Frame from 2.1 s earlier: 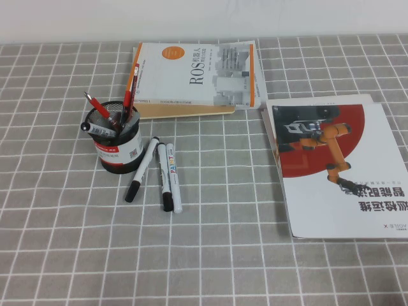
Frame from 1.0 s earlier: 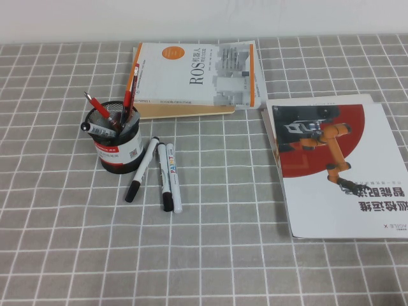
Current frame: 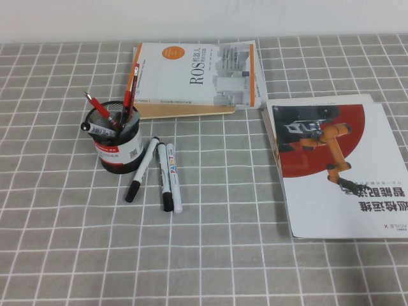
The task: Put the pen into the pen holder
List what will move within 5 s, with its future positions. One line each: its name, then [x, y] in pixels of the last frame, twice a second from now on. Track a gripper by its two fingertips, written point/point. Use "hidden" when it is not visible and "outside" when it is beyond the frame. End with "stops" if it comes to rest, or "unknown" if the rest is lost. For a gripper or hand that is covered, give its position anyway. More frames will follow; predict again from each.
white paint pen: [174, 178] [174, 178] [174, 178] [174, 178] [174, 178] [174, 178] [179, 177] [186, 176] [192, 175] [191, 150] [181, 97]
white marker with black cap: [165, 177] [165, 177] [165, 177] [165, 177] [165, 177] [165, 177] [163, 178] [163, 181] [164, 186] stops
robot's right gripper: outside outside [371, 150]/[371, 150] [278, 162]/[278, 162] [196, 147]/[196, 147] [173, 177]/[182, 172] [172, 182]/[184, 176] [180, 179]/[188, 176] [189, 180]/[195, 178] [192, 162]/[198, 159] [188, 116]/[195, 113]

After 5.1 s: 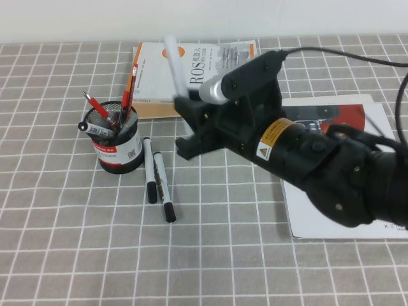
white paint pen: [179, 86] [155, 59] [128, 69] [101, 79] [121, 119] stops
robot's right gripper: [178, 98]/[185, 95] [143, 58]/[149, 55] [95, 64]/[101, 61] [98, 88]/[107, 82] [94, 70]/[97, 68] [113, 67]/[114, 67] [220, 120]/[220, 120] [291, 190]/[291, 190] [368, 239]/[368, 239] outside outside

